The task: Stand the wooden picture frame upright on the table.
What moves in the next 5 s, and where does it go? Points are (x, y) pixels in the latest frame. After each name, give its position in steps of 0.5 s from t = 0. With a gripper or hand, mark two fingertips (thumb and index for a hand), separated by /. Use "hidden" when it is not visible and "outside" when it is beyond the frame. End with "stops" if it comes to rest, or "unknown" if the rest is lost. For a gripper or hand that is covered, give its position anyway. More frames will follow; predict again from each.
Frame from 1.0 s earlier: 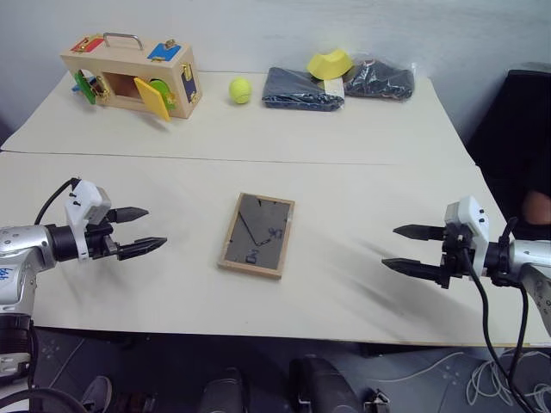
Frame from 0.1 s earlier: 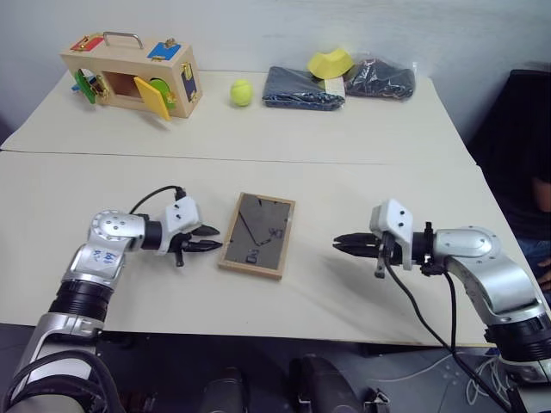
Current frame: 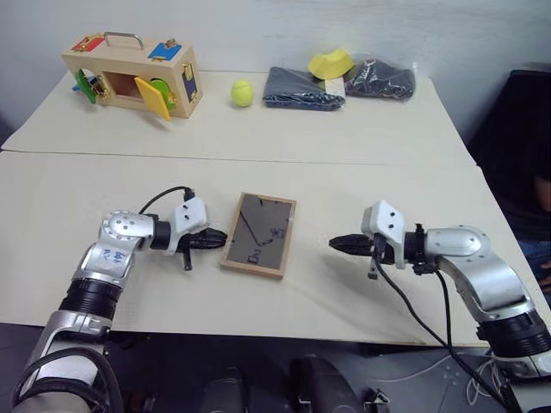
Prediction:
wooden picture frame: (259, 235) (277, 234) (281, 233) (280, 229) (282, 224) (287, 228) (286, 224) (288, 218) (291, 219) (288, 218) (283, 212)
yellow tennis ball: (242, 93) (240, 96) (252, 102) (251, 111) (254, 121) (263, 129) (268, 131) (272, 130) (274, 130) (274, 130) (267, 130)
left gripper: (227, 236)/(226, 243) (233, 249)/(236, 254) (264, 244)/(254, 250) (278, 246)/(268, 250) (270, 237)/(263, 243) (273, 245)/(265, 249) (272, 240)/(264, 246) (275, 235)/(266, 240) (277, 235)/(269, 240) (271, 235)/(263, 240) (267, 228)/(260, 234)
right gripper: (329, 241)/(329, 244) (316, 251)/(316, 253) (309, 246)/(309, 248) (310, 247)/(310, 250) (325, 217)/(320, 247) (294, 193)/(284, 225) (301, 195)/(291, 228) (303, 192)/(294, 226) (299, 198)/(283, 240) (354, 178)/(343, 223) (309, 187)/(312, 214)
human hand: (541, 266)/(539, 283) (543, 263)/(541, 281) outside outside (536, 271)/(538, 287) (535, 272)/(537, 288) (534, 270)/(536, 286) (533, 268)/(536, 284) (534, 268)/(537, 284) outside (528, 262)/(531, 278)

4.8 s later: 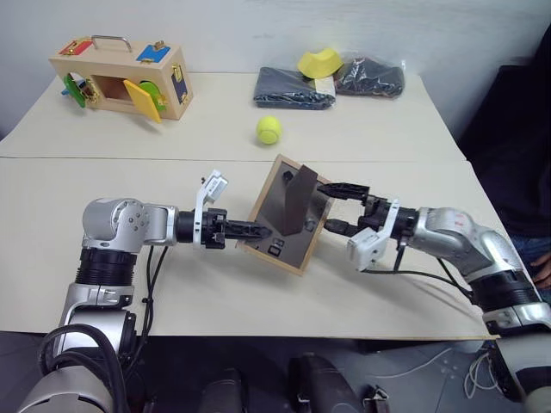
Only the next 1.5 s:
wooden picture frame: (287, 214) (277, 209) (273, 196) (277, 200)
left gripper: (271, 231)/(263, 237) (261, 224)/(254, 229) (207, 228)/(196, 208) (202, 222)/(186, 192)
right gripper: (316, 188)/(319, 222) (299, 187)/(301, 203) (298, 198)/(295, 211) (290, 221)/(286, 230)

